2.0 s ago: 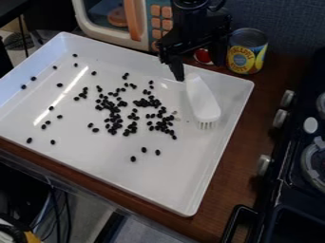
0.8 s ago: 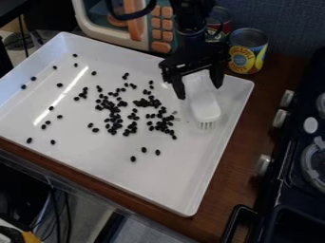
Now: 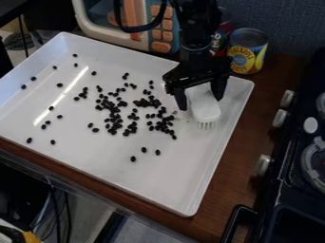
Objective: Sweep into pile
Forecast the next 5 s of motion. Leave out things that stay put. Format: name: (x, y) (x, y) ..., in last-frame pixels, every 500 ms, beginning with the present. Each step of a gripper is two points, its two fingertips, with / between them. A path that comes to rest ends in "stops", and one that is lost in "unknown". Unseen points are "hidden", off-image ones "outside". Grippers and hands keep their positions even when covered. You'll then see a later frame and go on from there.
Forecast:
white scrub brush: (203, 100) (201, 100) (189, 95) (178, 95) (159, 96) (140, 94) (117, 92) (87, 95) (69, 97) (58, 93) (61, 108)
black beans: (121, 109) (121, 109) (121, 109) (120, 109) (113, 110) (108, 111) (101, 112) (91, 115) (83, 116) (80, 117) (76, 120)
white plastic tray: (118, 116) (118, 116) (118, 116) (117, 116) (112, 116) (110, 116) (109, 117) stops
black robot gripper: (184, 110)/(219, 99) (185, 111)/(215, 101) (175, 107)/(204, 96) (166, 107)/(194, 95) (148, 109)/(175, 97) (130, 108)/(157, 95) (106, 108)/(134, 94) (76, 114)/(105, 97) (58, 116)/(86, 99) (48, 113)/(75, 96) (51, 126)/(81, 110)

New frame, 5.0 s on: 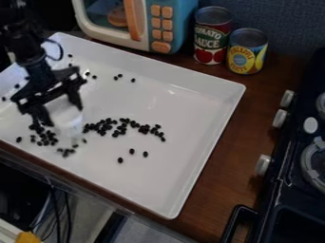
white scrub brush: (61, 108) (119, 98) (176, 115) (189, 118) (174, 123) (152, 123) (112, 122) (73, 121) (48, 113) (47, 96) (81, 98)
black beans: (76, 120) (76, 122) (76, 122) (76, 122) (76, 122) (72, 122) (61, 123) (50, 124) (44, 125) stops
black robot gripper: (51, 126)/(81, 110) (108, 114)/(138, 96) (163, 130)/(195, 115) (175, 130)/(208, 119) (162, 139)/(193, 123) (137, 135)/(171, 123) (96, 134)/(131, 122) (56, 133)/(91, 121) (31, 125)/(68, 114) (31, 107)/(69, 97) (67, 111)/(104, 98)

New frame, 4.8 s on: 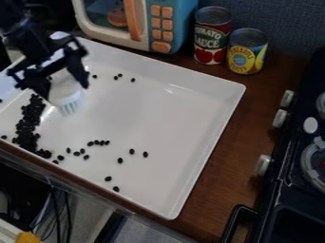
white scrub brush: (62, 88) (109, 114) (144, 140) (145, 148) (121, 152) (101, 148) (81, 135) (62, 115) (48, 105) (42, 96) (62, 101)
black beans: (44, 125) (44, 125) (44, 125) (44, 125) (43, 125) (41, 125) (40, 124) (38, 123) (36, 123) stops
black robot gripper: (48, 100)/(86, 88) (95, 128)/(132, 114) (130, 153)/(166, 138) (130, 159)/(165, 147) (106, 158)/(142, 152) (83, 155)/(121, 148) (65, 139)/(101, 135) (45, 120)/(81, 116) (31, 110)/(66, 107) (25, 102)/(63, 98) (46, 106)/(84, 104)

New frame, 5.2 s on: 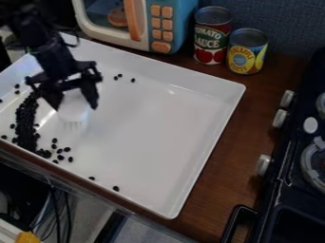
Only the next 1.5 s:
white scrub brush: (73, 105) (119, 114) (138, 104) (137, 87)
black robot gripper: (56, 110)/(94, 108) (103, 120)/(138, 119) (124, 113)/(156, 108) (124, 98)/(153, 90)

